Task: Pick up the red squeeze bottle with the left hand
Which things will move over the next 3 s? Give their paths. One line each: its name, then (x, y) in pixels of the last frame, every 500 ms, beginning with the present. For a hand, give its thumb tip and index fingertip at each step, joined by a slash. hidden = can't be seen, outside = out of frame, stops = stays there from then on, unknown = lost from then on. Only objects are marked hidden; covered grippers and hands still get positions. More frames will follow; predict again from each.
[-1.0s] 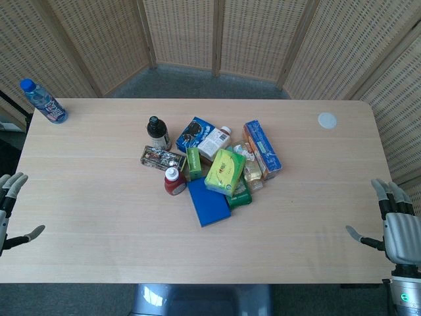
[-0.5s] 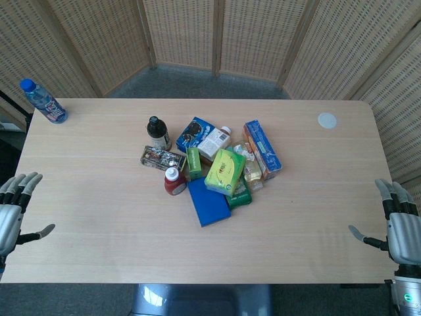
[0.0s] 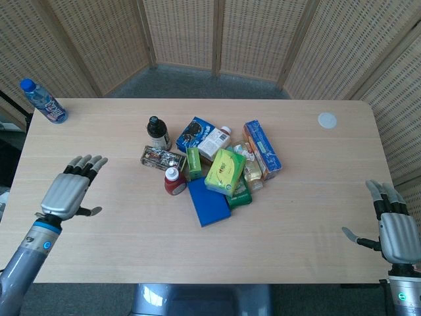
red squeeze bottle: (175, 182) (175, 182) (175, 182) (175, 182) (175, 182) (168, 181) (171, 166)
left hand: (101, 209)/(107, 159) (152, 199)/(166, 154) (171, 198)/(185, 157) (170, 195)/(184, 157) (170, 193)/(182, 162) (166, 190)/(174, 165) (164, 176)/(169, 150)

